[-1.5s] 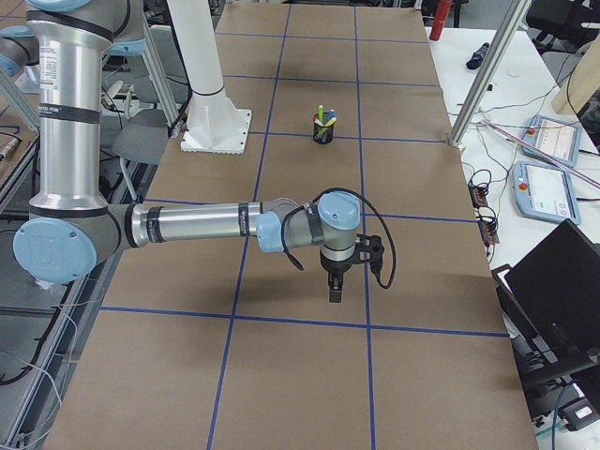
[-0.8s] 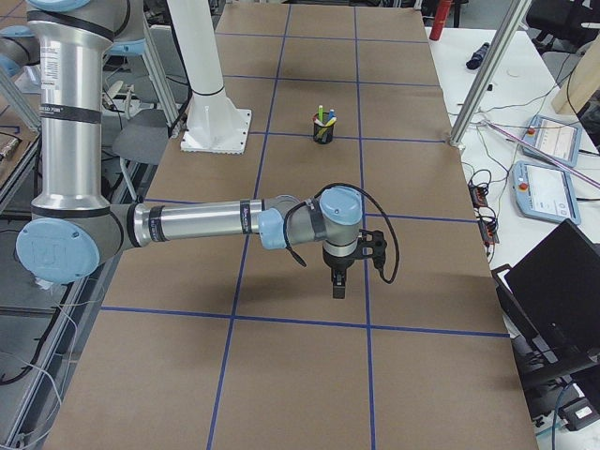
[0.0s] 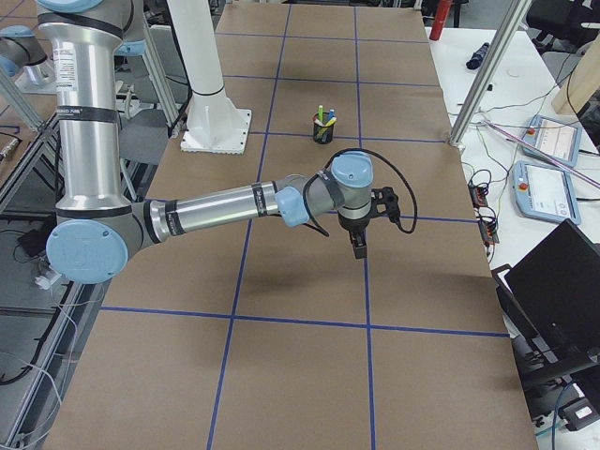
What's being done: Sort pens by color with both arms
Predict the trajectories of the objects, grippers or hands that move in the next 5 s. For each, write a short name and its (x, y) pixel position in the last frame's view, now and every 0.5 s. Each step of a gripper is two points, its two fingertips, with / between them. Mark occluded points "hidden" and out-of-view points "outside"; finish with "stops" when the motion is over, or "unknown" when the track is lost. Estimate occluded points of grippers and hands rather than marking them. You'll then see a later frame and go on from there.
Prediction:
robot's left gripper: outside outside outside/(355, 0) (359, 20)/(358, 24) (354, 49)/(353, 54) (346, 73)/(345, 79) (340, 94)/(337, 98) (340, 102)/(336, 106) stops
robot's right gripper: (352, 227)/(359, 255) (358, 206)/(367, 233) (362, 181)/(368, 207) (358, 175)/(362, 199) (355, 177)/(359, 200) stops

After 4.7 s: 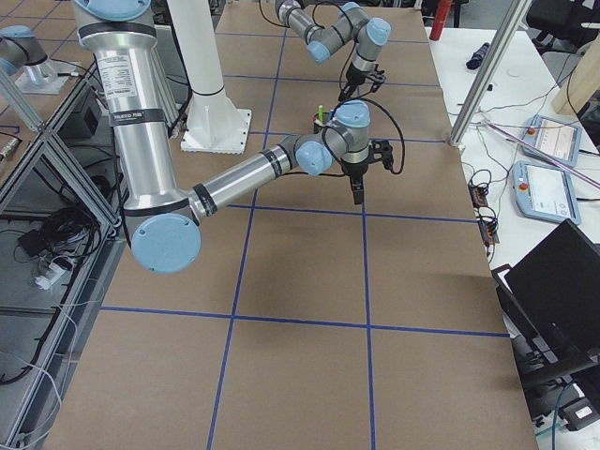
blue marker: (325, 126) (325, 126) (325, 126) (325, 126) (325, 122) (325, 115) (325, 99) (334, 94) (349, 97) (365, 107) (385, 132)
robot's left gripper: (344, 102)/(339, 108) (338, 106)/(333, 112) (334, 109)/(329, 114) (332, 111)/(330, 113) (332, 109)/(330, 111) (328, 102)/(326, 103) (326, 82)/(324, 83) (329, 67)/(327, 69) (341, 73)/(342, 75) (354, 98)/(355, 99) (374, 127)/(377, 128)

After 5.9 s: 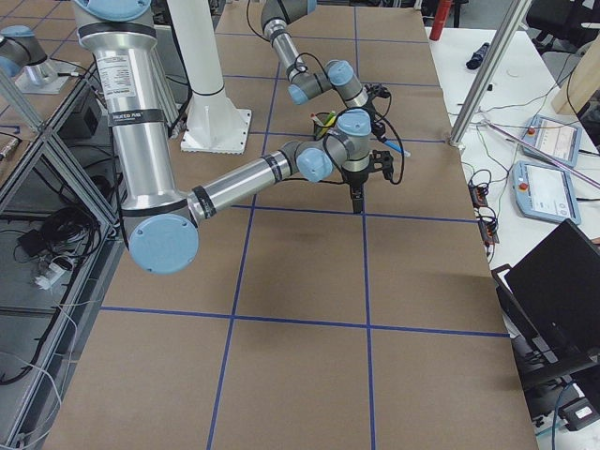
blue marker: (396, 148) (393, 155) (390, 162) (388, 168) stops
robot's left gripper: (382, 140)/(384, 141) (379, 143)/(381, 145) (375, 141)/(381, 146) (372, 132)/(379, 140) (358, 109)/(362, 121) (344, 86)/(345, 97) (344, 62)/(342, 73) (348, 50)/(343, 61) stops
robot's right gripper: (354, 190)/(357, 212) (354, 190)/(357, 212) (354, 190)/(357, 212) (354, 189)/(358, 211) (355, 189)/(358, 211) (356, 182)/(358, 204) (355, 146)/(353, 168) (335, 115)/(331, 132) (322, 102)/(317, 116) (320, 99)/(318, 112) (320, 106)/(321, 113)

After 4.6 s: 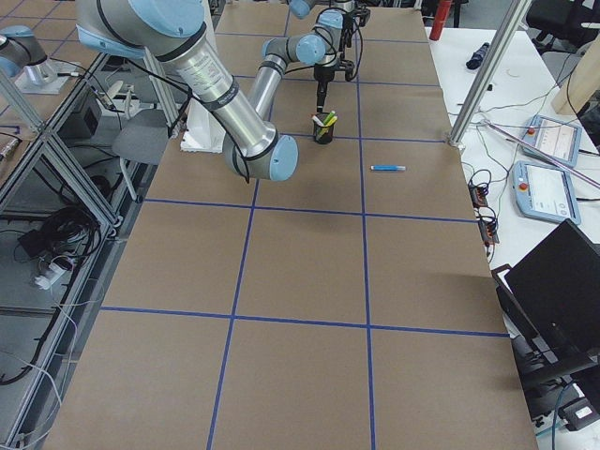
white marker with red cap: (322, 128) (322, 128) (322, 128) (322, 128) (322, 128) (322, 128) (322, 128) (323, 120) (323, 110) (331, 103) (344, 100)
robot's right gripper: (320, 100)/(319, 112) (320, 107)/(320, 114) (319, 111)/(319, 118) (316, 113)/(317, 120) (315, 117)/(317, 123) (313, 118)/(314, 122) (313, 118)/(313, 122) (313, 116)/(313, 119) (312, 105)/(313, 108) (318, 88)/(318, 91) (330, 88)/(330, 91)

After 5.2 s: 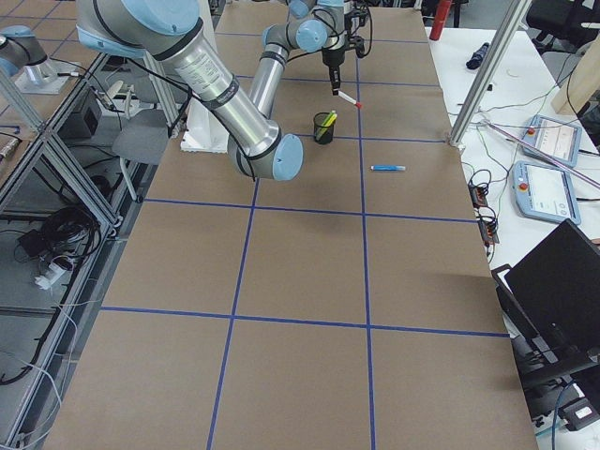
white marker with red cap: (348, 98) (367, 114) (382, 127) (387, 136) (392, 144) (392, 149) (390, 150) stops
robot's left gripper: (347, 50)/(342, 60) (347, 51)/(342, 61) (347, 51)/(342, 61) (347, 51)/(342, 61) (347, 52)/(342, 61) (347, 52)/(342, 62) (347, 52)/(342, 62) (348, 52)/(342, 62) (347, 53)/(343, 63) (342, 64)/(342, 73) (333, 75)/(336, 87)
robot's right gripper: (335, 92)/(335, 95) (355, 109)/(355, 112) (376, 127)/(376, 130) (386, 136)/(387, 139) (384, 143)/(384, 145) (379, 147)/(380, 149) (377, 148)/(378, 150) (377, 144)/(378, 151) (382, 135)/(384, 149) (389, 135)/(392, 150) (391, 137)/(394, 153)

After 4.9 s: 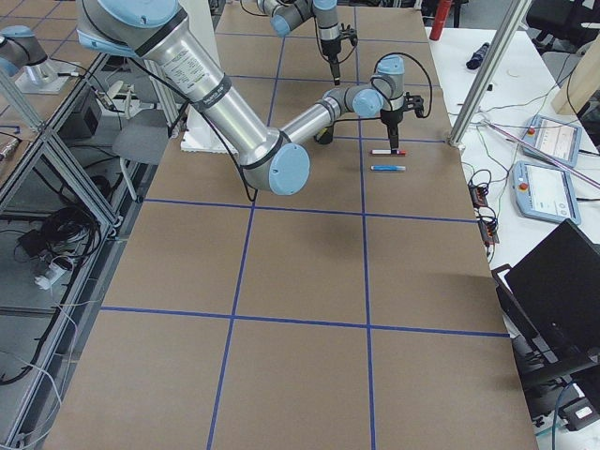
robot's left gripper: (335, 74)/(338, 84) (327, 83)/(331, 97) (329, 89)/(334, 103) (333, 97)/(337, 108) (334, 102)/(337, 109) (335, 104)/(337, 109) (335, 105)/(337, 110) (335, 106)/(337, 111) (337, 105)/(337, 110) (343, 101)/(339, 105) (337, 102)/(332, 105)

